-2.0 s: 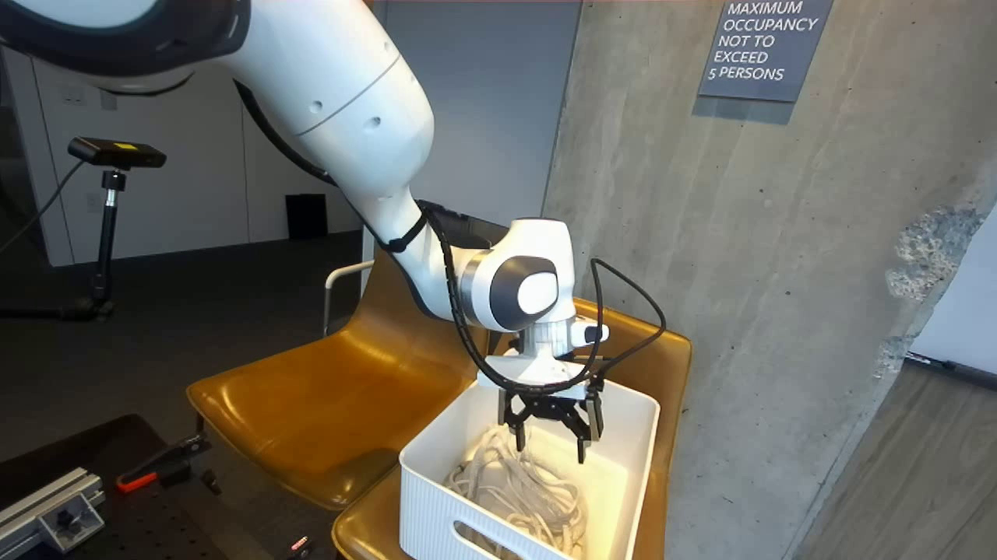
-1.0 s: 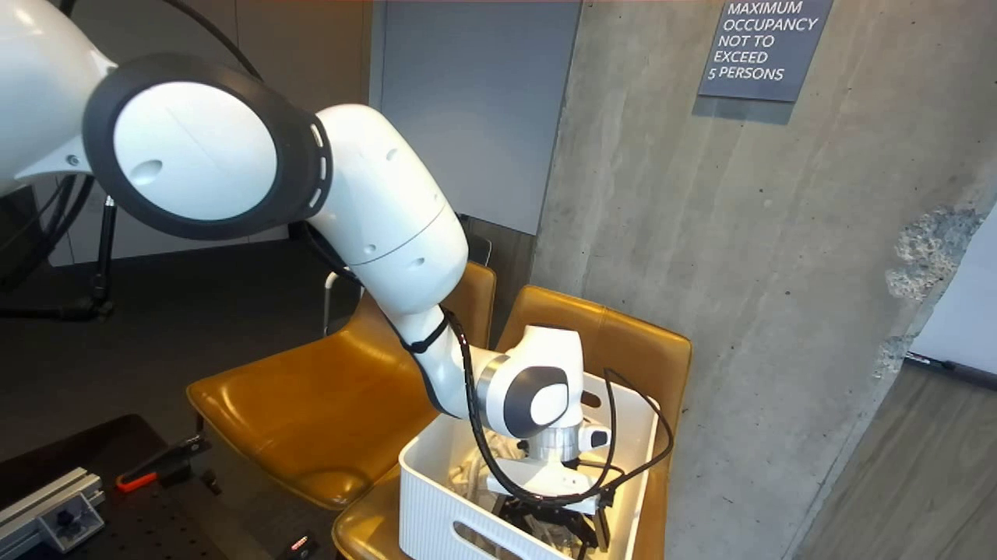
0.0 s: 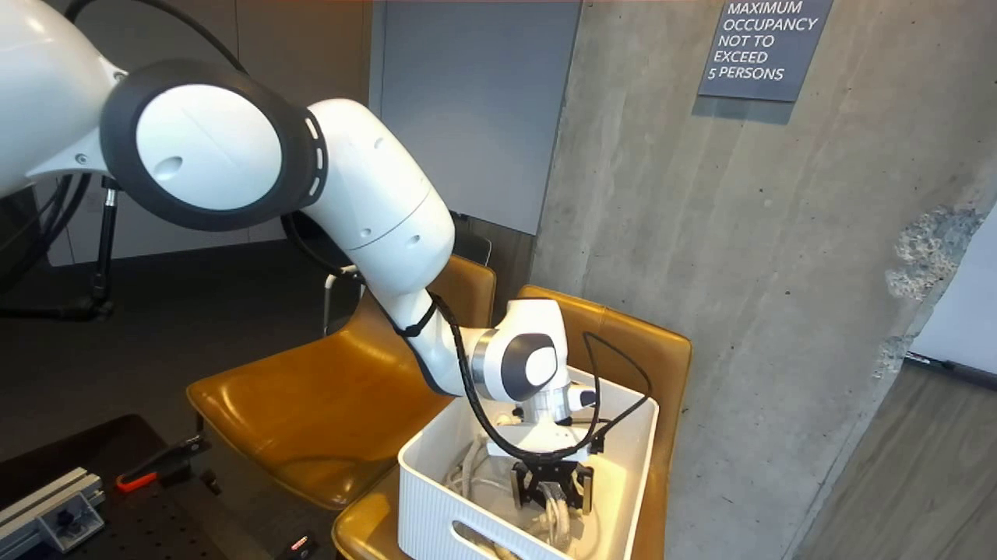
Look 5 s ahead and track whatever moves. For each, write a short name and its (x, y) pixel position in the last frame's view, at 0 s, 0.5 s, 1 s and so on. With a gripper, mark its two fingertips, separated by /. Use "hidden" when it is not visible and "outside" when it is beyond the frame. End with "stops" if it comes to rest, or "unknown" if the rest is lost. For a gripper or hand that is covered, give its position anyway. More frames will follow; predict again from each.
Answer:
thick white rope: (527, 506) (537, 492) (569, 436) (579, 366) (514, 327) (453, 288) (403, 290) (335, 305) (353, 332) (371, 355) (387, 362)
long thin white rope: (525, 498) (532, 480) (552, 438) (553, 394) (502, 345) (452, 319) (413, 321) (396, 330) (405, 358) (409, 374) (412, 369)
gripper: (559, 527)/(559, 527) (570, 473)/(570, 473) (624, 379)/(624, 379) (622, 272)/(622, 272) (545, 207)/(545, 207) (417, 186)/(417, 186) (358, 192)/(358, 192) (351, 212)/(351, 212) (352, 279)/(352, 279) (386, 328)/(386, 328) (429, 278)/(429, 278)

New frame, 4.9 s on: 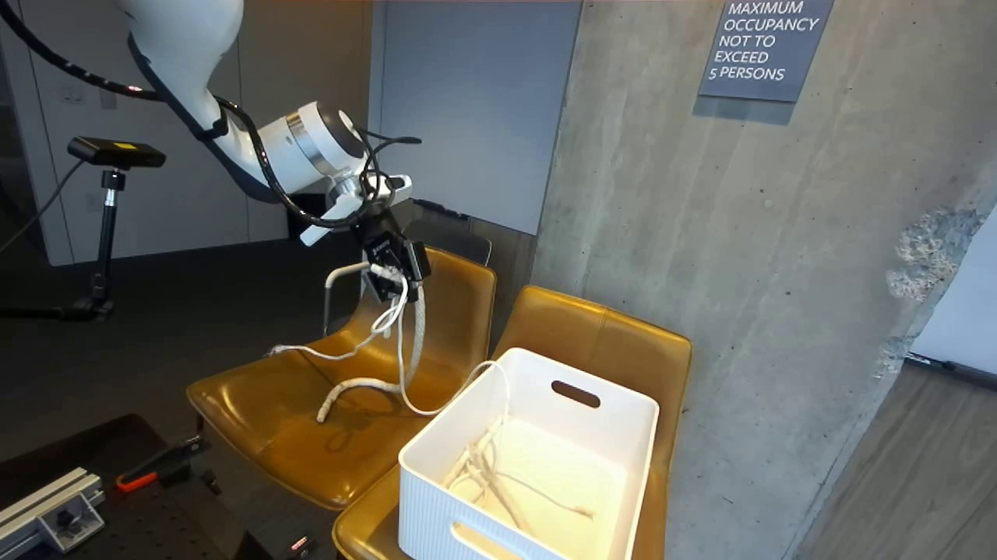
thick white rope: (385, 362) (392, 360) (399, 357) (402, 356) (399, 359) (394, 406) stops
long thin white rope: (411, 369) (415, 372) (418, 374) (418, 378) (410, 381) (414, 414) stops
gripper: (419, 304)/(419, 304) (442, 214)/(442, 214) (417, 265)/(417, 265) (391, 300)/(391, 300) (377, 308)/(367, 311) (381, 293)/(351, 302) (451, 302)/(411, 321) (493, 341)/(458, 362) (490, 348)/(463, 366) (490, 366)/(468, 381) (493, 384)/(483, 391)

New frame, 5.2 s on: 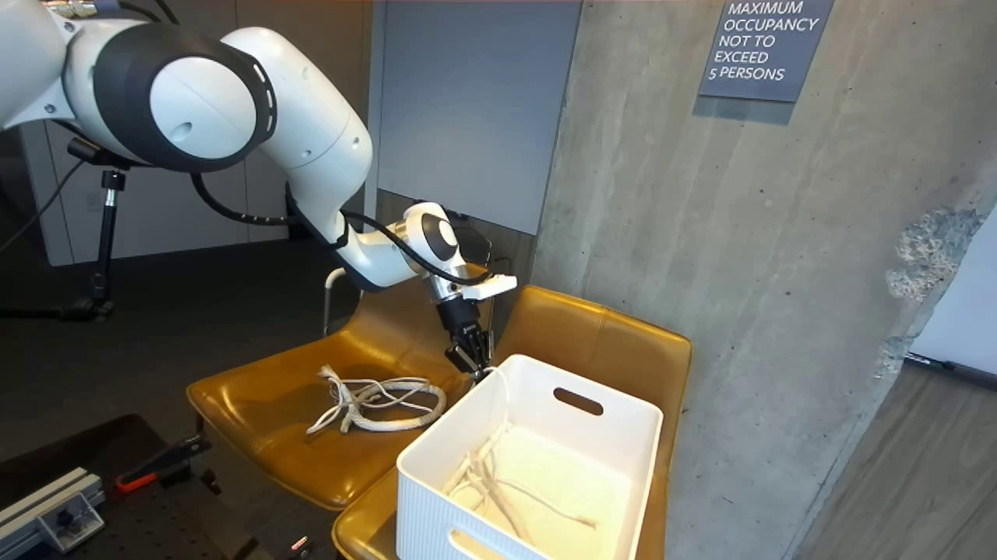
long thin white rope: (414, 415) (421, 405) (405, 378) (374, 360) (350, 366) (352, 370) (359, 379) (361, 386) stops
gripper: (490, 383)/(486, 387) (484, 342)/(483, 343) (402, 286)/(401, 286) (333, 276)/(331, 276) (308, 274)/(306, 275) (333, 277)/(331, 277) (387, 309)/(385, 309) (397, 327)/(382, 330) (425, 326)/(387, 334) (491, 349)/(444, 359) (574, 378)/(522, 391)

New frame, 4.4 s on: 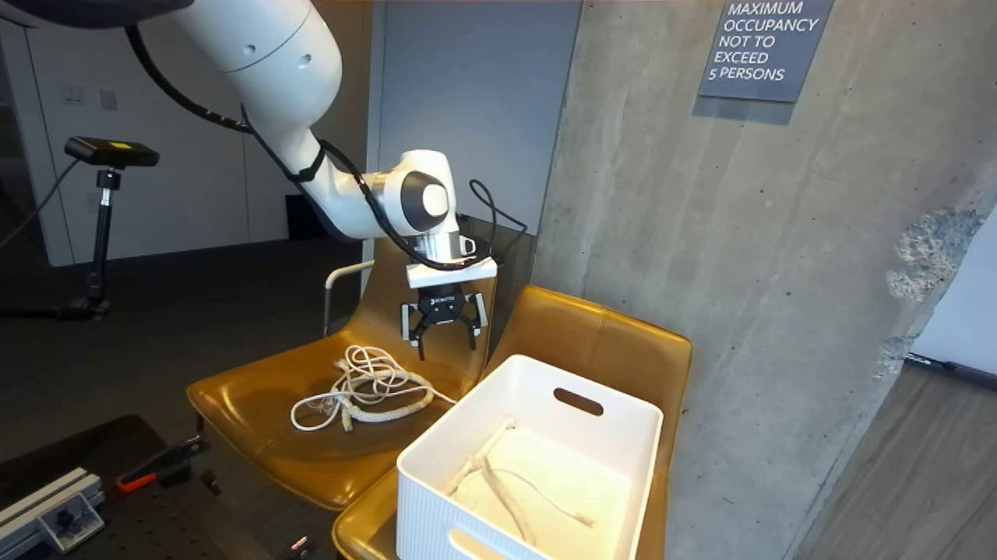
short thin white rope: (525, 488) (525, 488) (525, 488) (525, 488) (525, 488) (526, 490) (527, 485) (541, 455) (530, 385) (482, 342) (422, 325)
gripper: (472, 347)/(425, 357) (563, 363)/(512, 376) (582, 450)/(532, 465) (564, 470)/(519, 485) (559, 482)/(517, 498) (547, 491)/(525, 500) (540, 491)/(539, 492) (573, 445)/(572, 446) (557, 363)/(556, 364) (483, 268)/(482, 268) (377, 236)/(376, 236)

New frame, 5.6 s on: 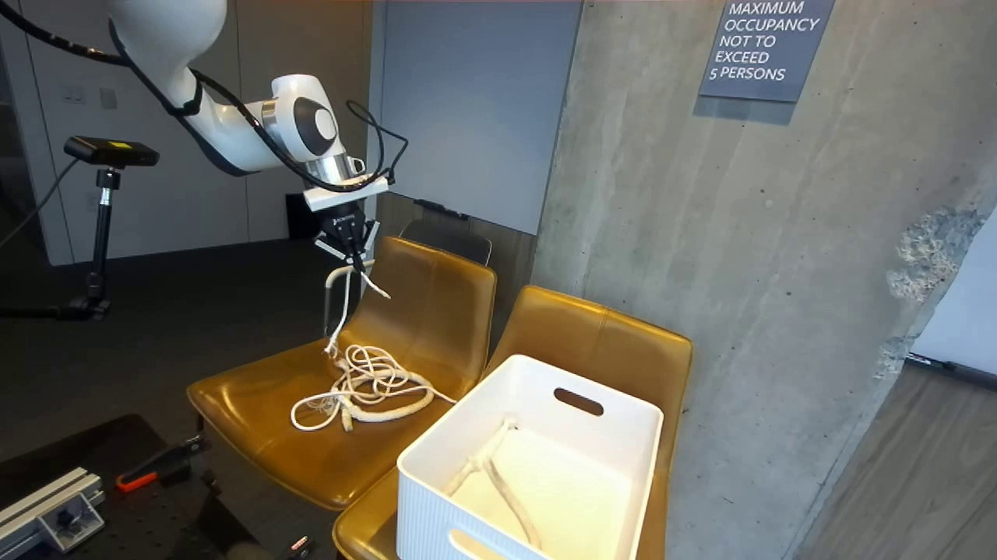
short thin white rope: (349, 305) (352, 366) (352, 378) stops
gripper: (364, 270)/(362, 270) (385, 286)/(366, 293) (407, 293)/(369, 306) (406, 292)/(368, 305) (447, 299)/(404, 315) (481, 332)/(435, 349) (507, 392)/(453, 410) (514, 427)/(456, 442) (533, 445)/(477, 460) (533, 445)/(476, 460) (532, 464)/(475, 479)

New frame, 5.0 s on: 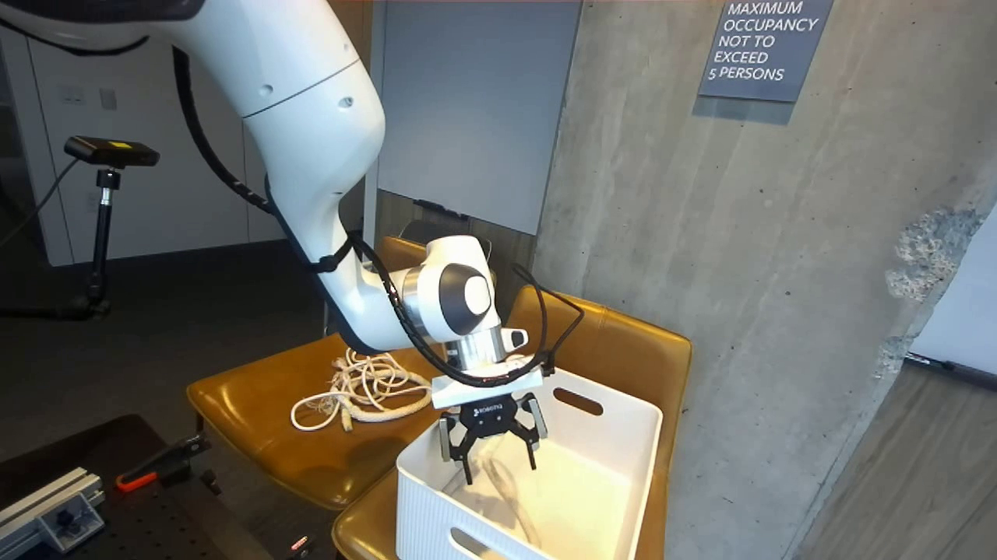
thick white rope: (491, 492) (491, 492) (492, 493) (503, 499) (511, 501) (523, 479) (528, 408) (490, 345) (422, 336) (348, 340) (345, 353)
gripper: (532, 464)/(475, 479) (544, 502)/(487, 513) (574, 529)/(519, 533) (570, 538)/(547, 539) (571, 529)/(562, 529) (582, 457)/(573, 458) (567, 359)/(560, 361) (490, 282)/(485, 285) (383, 252)/(378, 255) (334, 261)/(328, 264) (374, 291)/(368, 295)

